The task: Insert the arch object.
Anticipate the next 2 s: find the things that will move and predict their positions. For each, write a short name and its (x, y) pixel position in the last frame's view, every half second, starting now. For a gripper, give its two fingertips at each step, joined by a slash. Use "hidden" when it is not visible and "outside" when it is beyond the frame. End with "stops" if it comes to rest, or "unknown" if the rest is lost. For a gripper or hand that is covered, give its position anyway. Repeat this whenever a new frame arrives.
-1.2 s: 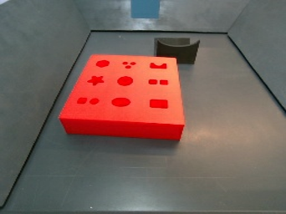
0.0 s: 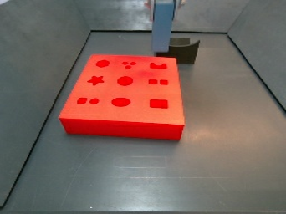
blue arch peg: (162, 26) (161, 34) (160, 41) (160, 44) (160, 46)
robot gripper: (151, 21)/(174, 21) (150, 30)/(172, 30) (149, 36)/(171, 37) (150, 39)/(172, 40) (150, 41)/(172, 42)

